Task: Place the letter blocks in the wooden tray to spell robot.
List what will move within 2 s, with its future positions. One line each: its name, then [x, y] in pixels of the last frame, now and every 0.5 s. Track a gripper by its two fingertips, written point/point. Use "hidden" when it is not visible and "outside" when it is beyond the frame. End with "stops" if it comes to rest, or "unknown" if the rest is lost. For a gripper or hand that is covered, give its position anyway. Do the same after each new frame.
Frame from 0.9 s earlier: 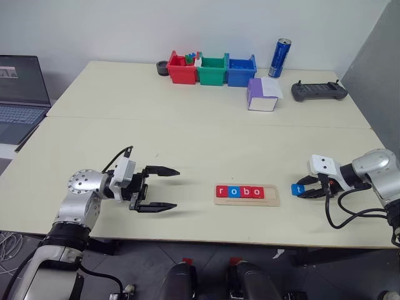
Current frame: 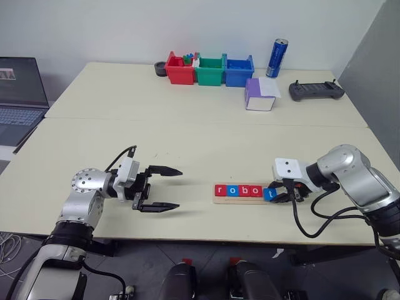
right gripper: [268, 187]/[269, 201] [268, 184]/[270, 197] [267, 184]/[268, 197] [265, 184]/[266, 197] [262, 179]/[266, 204]

